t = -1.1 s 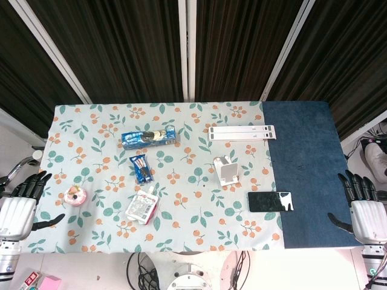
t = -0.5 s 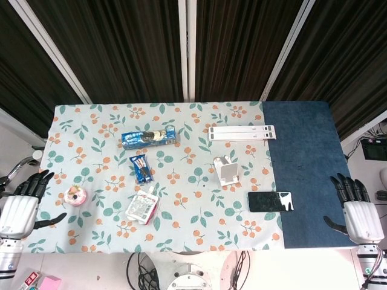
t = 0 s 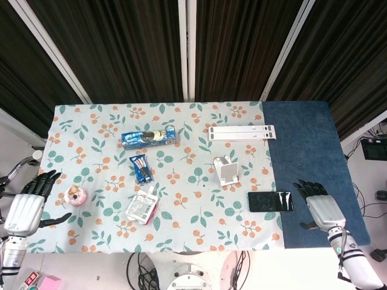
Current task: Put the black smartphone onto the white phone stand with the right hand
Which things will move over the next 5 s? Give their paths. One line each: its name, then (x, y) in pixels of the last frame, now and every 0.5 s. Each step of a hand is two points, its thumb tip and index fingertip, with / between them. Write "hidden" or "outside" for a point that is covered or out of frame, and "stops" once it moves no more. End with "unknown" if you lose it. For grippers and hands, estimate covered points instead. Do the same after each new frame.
black smartphone: (270, 202) (270, 202) (270, 202) (270, 202) (270, 201) (270, 200) (271, 197) (274, 187) (272, 172) (265, 161) (250, 164)
right robot hand: (301, 224)/(293, 184) (279, 221)/(271, 182) (276, 217)/(268, 184) (274, 214)/(266, 186) (275, 213)/(267, 188) (275, 211)/(268, 188) (276, 208)/(270, 186) (281, 198)/(275, 175) (281, 182)/(269, 165) (271, 172)/(246, 169) (259, 173)/(235, 177)

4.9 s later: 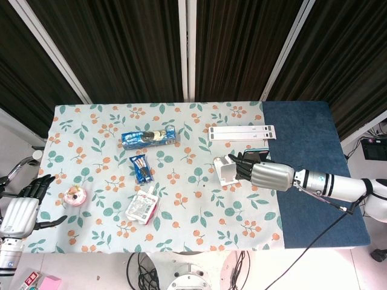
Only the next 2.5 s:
black smartphone: (252, 164) (240, 164) (236, 164) (233, 166) stops
left robot hand: (67, 216)/(55, 176) (65, 215)/(53, 176) (64, 214)/(51, 175) (61, 213)/(48, 174) stops
right robot hand: (261, 173)/(237, 177) (250, 172)/(227, 178) (246, 172)/(224, 177) (244, 173)/(221, 179) (242, 175)/(220, 181) (245, 173)/(214, 174)

